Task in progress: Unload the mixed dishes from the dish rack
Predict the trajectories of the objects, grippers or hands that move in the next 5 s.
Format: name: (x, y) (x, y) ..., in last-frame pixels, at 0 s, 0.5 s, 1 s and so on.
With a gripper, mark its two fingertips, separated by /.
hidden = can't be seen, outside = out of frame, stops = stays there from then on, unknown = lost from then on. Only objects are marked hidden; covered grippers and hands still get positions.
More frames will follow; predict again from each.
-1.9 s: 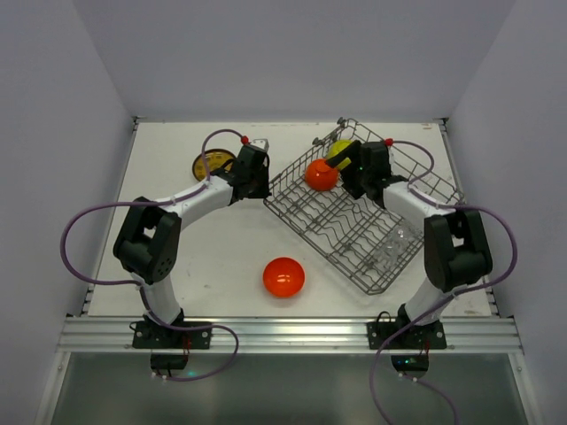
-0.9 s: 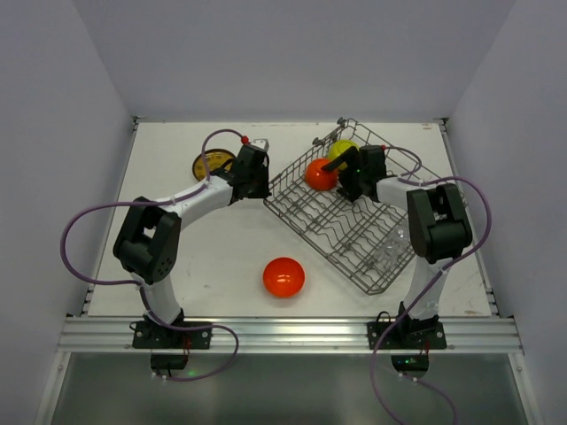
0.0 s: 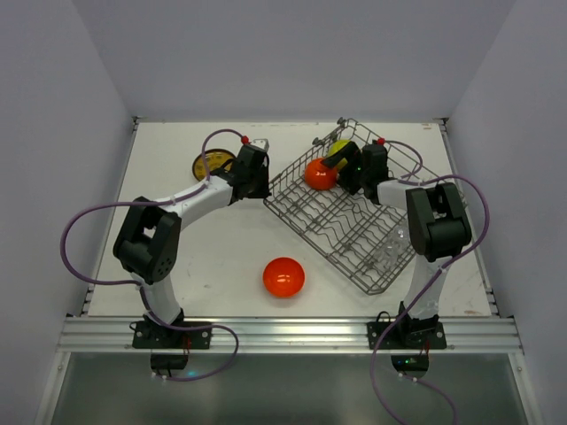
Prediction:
orange bowl: (321, 174) (320, 175) (314, 178) (311, 182) (307, 184) (306, 183) (301, 183) (296, 185) (298, 189) (303, 167) (289, 211)
robot's right gripper: (322, 162)/(337, 180) (323, 161)/(336, 179) (320, 158)/(329, 176) (317, 163)/(326, 181) (312, 176)/(320, 190) (308, 172)/(315, 187) (307, 170)/(311, 179) (301, 174)/(303, 178) (298, 178)/(298, 179) (303, 162)/(303, 162) (279, 224)/(280, 223)

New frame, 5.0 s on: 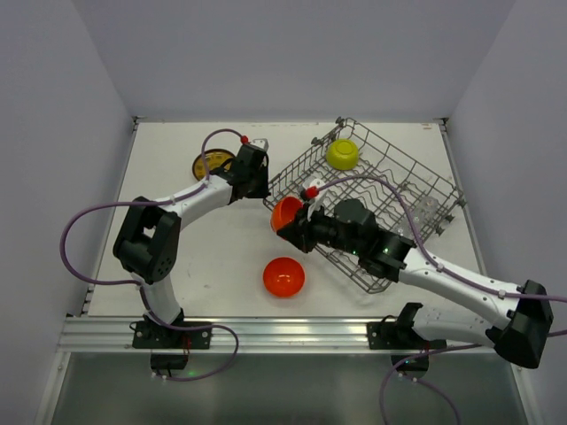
orange bowl: (287, 215) (283, 244) (283, 259) (283, 274) stops
robot's right gripper: (279, 230)/(280, 229) (270, 279)/(271, 278) (276, 286)/(277, 284) (273, 296)/(279, 279) (274, 263)/(291, 237) (349, 162)/(371, 178) (356, 141)/(371, 162) (349, 146)/(362, 168) (353, 145)/(365, 167) (351, 141)/(362, 162) (347, 140)/(358, 161)

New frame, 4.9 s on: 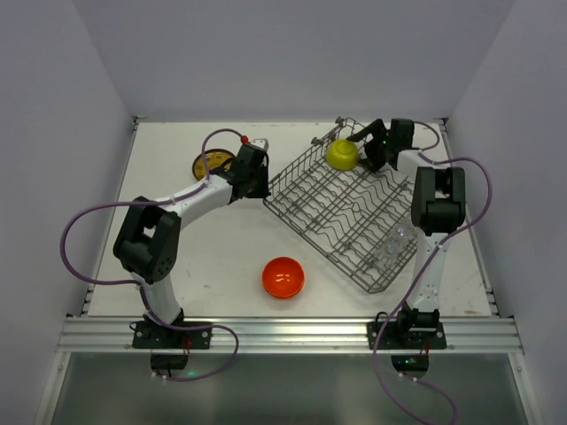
lime green bowl: (342, 154) (342, 154) (340, 154) (338, 154) (337, 154) (333, 155) (330, 158) (333, 159) (330, 158) (321, 167) (327, 201)
robot's left gripper: (267, 193)/(267, 193) (267, 193)/(267, 193) (267, 193)/(267, 193) (267, 193)/(267, 193) (267, 192)/(267, 192) (267, 192)/(267, 192) (267, 192)/(267, 192) (267, 192)/(267, 192) (267, 192)/(267, 192) (262, 192)/(273, 192) (251, 181)/(279, 180)
robot's right gripper: (348, 140)/(359, 161) (346, 141)/(356, 162) (343, 140)/(352, 161) (343, 143)/(347, 156) (343, 142)/(346, 152) (336, 142)/(338, 147) (333, 145)/(334, 150) (334, 146)/(334, 146) (334, 144)/(334, 145) (312, 166)/(313, 166) (313, 209)/(314, 209)

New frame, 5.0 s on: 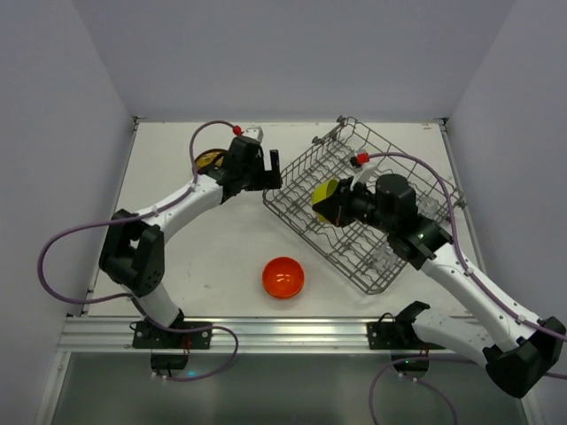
lime green bowl: (327, 201) hidden (283, 267) (283, 272) stops
robot's left gripper: (252, 183)/(280, 181) (197, 159)/(232, 151) (141, 180)/(178, 169) (156, 201)/(193, 193) (150, 202)/(186, 191) (150, 202)/(186, 191) (150, 202)/(187, 191) (159, 201)/(195, 193) (203, 201)/(236, 202) (199, 201)/(232, 203) (196, 214)/(229, 217)
robot's right gripper: (314, 206)/(315, 206) (282, 259)/(283, 258) (267, 281)/(268, 281) (270, 285)/(270, 284) (261, 292)/(274, 277) (265, 286)/(267, 283) (266, 291)/(267, 289) (275, 278)/(276, 276) (350, 235)/(382, 236) (376, 234)/(407, 247) (378, 240)/(402, 252)

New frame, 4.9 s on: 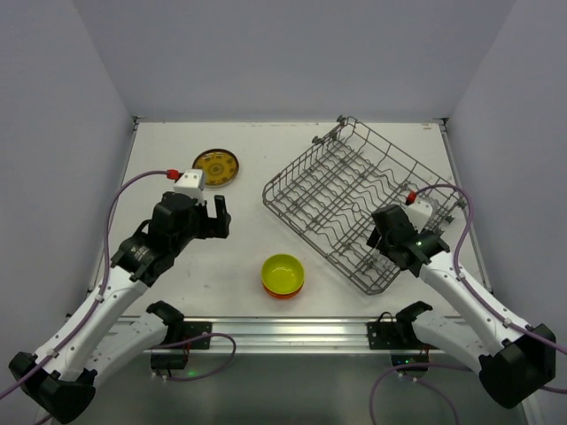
clear drinking glass: (385, 256) (385, 256) (386, 254) (387, 251) (376, 243) (343, 227) (309, 210) (286, 204) (261, 211) (235, 217) (225, 223)
robot's left gripper: (196, 214)/(229, 217) (198, 215)/(230, 218) (199, 215)/(231, 218) (199, 215)/(231, 219) (198, 214)/(230, 218) (264, 208)/(280, 218) (289, 207)/(291, 218) (290, 207)/(290, 207) (230, 189)/(230, 189) (219, 218)/(219, 218) (233, 228)/(235, 229)
robot's right gripper: (378, 239)/(402, 251) (379, 241)/(401, 252) (380, 246)/(397, 255) (384, 246)/(399, 254) (385, 235)/(400, 244) (339, 205)/(349, 207) (311, 197)/(314, 192) (307, 206)/(310, 194) (341, 191)/(369, 192) (361, 209)/(394, 210) (360, 212)/(393, 212)

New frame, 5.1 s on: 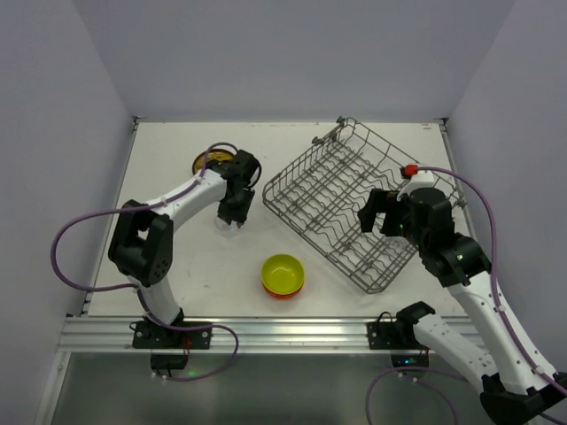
clear drinking glass: (399, 239) (399, 239) (399, 239) (399, 239) (399, 239) (399, 239) (396, 236) (361, 206) (319, 199) (299, 207) (299, 206)
robot's left gripper: (231, 224)/(240, 226) (212, 185)/(245, 190) (188, 213)/(222, 215) (188, 212)/(221, 214) (187, 211)/(220, 213) (187, 211)/(220, 213) (186, 211)/(220, 213) (199, 209)/(230, 212) (277, 212)/(282, 226) (287, 211)/(288, 222) (288, 208)/(289, 220)
robot's right gripper: (360, 212)/(393, 212) (380, 204)/(414, 213) (389, 213)/(418, 229) (391, 225)/(413, 239) (393, 228)/(411, 239) (394, 229)/(409, 238) (397, 224)/(411, 234) (371, 198)/(384, 204) (326, 199)/(327, 194) (314, 207)/(314, 198) (316, 206)/(317, 196)

